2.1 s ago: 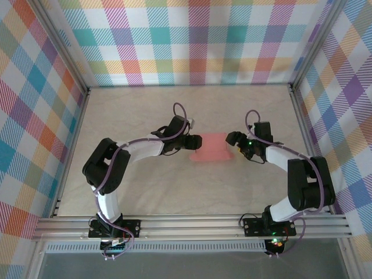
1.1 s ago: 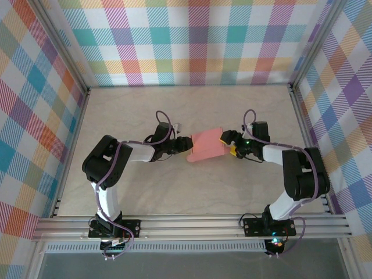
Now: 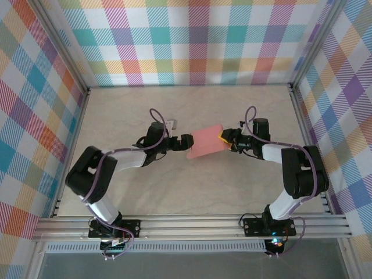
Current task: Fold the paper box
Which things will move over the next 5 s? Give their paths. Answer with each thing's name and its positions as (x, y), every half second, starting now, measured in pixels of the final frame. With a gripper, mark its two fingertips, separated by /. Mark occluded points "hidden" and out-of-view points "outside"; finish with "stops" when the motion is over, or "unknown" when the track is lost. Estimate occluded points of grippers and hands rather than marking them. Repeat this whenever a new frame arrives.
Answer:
pink paper box: (207, 142) (210, 134) (210, 134) (210, 131) (210, 131) (210, 131) (209, 132) (209, 138) (204, 150) (199, 157) (199, 159)
robot's left gripper: (178, 140)/(193, 139) (188, 132)/(202, 150) (191, 135)/(198, 150) (189, 132)/(198, 144) (191, 135)/(197, 142) (192, 136)/(196, 142) (192, 139)/(196, 144) (192, 142)/(196, 149) (186, 150)/(189, 158) (180, 159)/(182, 166) (181, 160)/(183, 167)
robot's right gripper: (219, 136)/(221, 141) (221, 129)/(223, 135) (222, 129)/(224, 134) (222, 127)/(224, 132) (222, 126)/(224, 132) (222, 126)/(224, 132) (222, 125)/(224, 134) (228, 124)/(236, 133) (225, 138)/(240, 134) (215, 143)/(221, 138) (216, 150)/(218, 148)

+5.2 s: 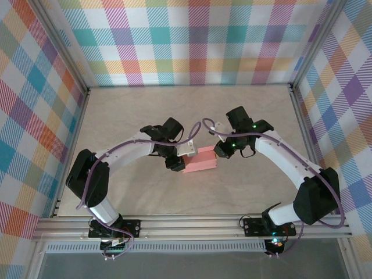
robot's right gripper: (216, 152)/(217, 150) (217, 151)/(217, 151) (217, 145)/(221, 142) (216, 149)/(219, 146) (217, 149)/(217, 149) (217, 150)/(218, 149) (218, 150)/(219, 149) (218, 149)/(218, 149) (218, 149)/(218, 149) (219, 153)/(219, 153) (218, 153)/(218, 153)

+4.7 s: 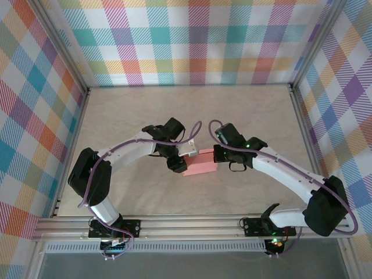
robot's left gripper: (183, 160)/(185, 169) (183, 153)/(189, 171) (177, 144)/(186, 155) (177, 154)/(181, 159) (177, 154)/(178, 155) (178, 150)/(178, 150) (182, 149)/(182, 149) (182, 148)/(182, 148) (183, 148)/(183, 148) (181, 154)/(181, 154) (181, 152)/(181, 152)
robot's right gripper: (218, 153)/(218, 153) (218, 153)/(218, 153) (218, 153)/(218, 153) (217, 153)/(217, 153) (217, 153)/(217, 153) (217, 154)/(217, 154) (216, 154)/(217, 154) (217, 154)/(217, 154) (217, 154)/(217, 154) (216, 158)/(216, 158) (209, 150)/(224, 148)

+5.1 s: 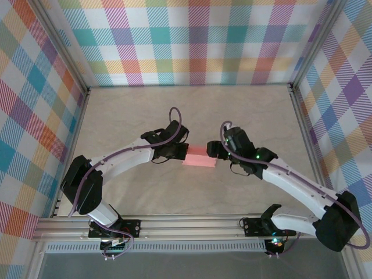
pink paper box: (199, 156) (200, 155) (199, 154) (198, 153) (198, 152) (198, 151) (198, 151) (197, 150) (197, 149) stops
robot's left gripper: (182, 152)/(182, 152) (180, 152)/(183, 153) (172, 153)/(191, 159) (177, 151)/(186, 149) (179, 150)/(183, 149) (179, 150)/(183, 149) (179, 150)/(183, 148) (179, 149)/(183, 148) (179, 149)/(183, 148) (179, 149)/(183, 148) (173, 149)/(188, 144)
robot's right gripper: (210, 146)/(226, 147) (208, 149)/(219, 154) (209, 149)/(217, 154) (209, 150)/(217, 154) (208, 150)/(216, 155) (213, 146)/(216, 149) stops

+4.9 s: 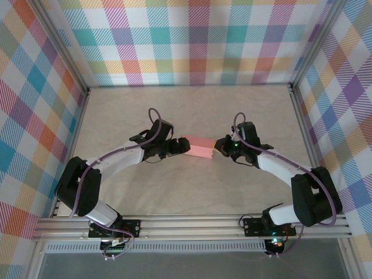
pink paper box: (197, 146) (197, 147) (197, 148) (197, 148) (197, 147) (197, 147) (196, 147) (196, 147) (198, 142) (200, 133) (211, 130)
robot's left gripper: (173, 151)/(187, 147) (169, 140)/(179, 136) (171, 147)/(176, 145) (169, 148)/(175, 146) (154, 140)/(172, 134) (141, 145)/(161, 140) (140, 145)/(160, 141) (140, 146)/(160, 142) stops
robot's right gripper: (214, 146)/(215, 147) (212, 143)/(219, 149) (212, 144)/(219, 150) (210, 143)/(217, 148) (202, 130)/(216, 122) (191, 152)/(194, 140) (193, 149)/(195, 136) (195, 150)/(198, 135) (197, 150)/(198, 142) (199, 140)/(200, 133) (205, 128)/(208, 119)

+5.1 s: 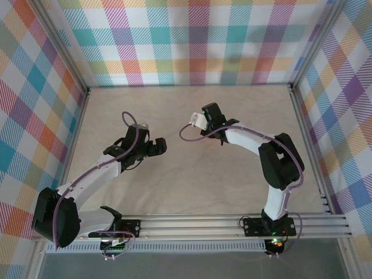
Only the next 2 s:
robot's left gripper: (142, 148)/(161, 144) (141, 145)/(161, 143) (118, 141)/(140, 140) (116, 142)/(135, 140) (119, 140)/(138, 139)
robot's right gripper: (205, 130)/(209, 119) (202, 136)/(210, 118) (231, 123)/(250, 115) (245, 131)/(265, 130) (245, 136)/(264, 136)

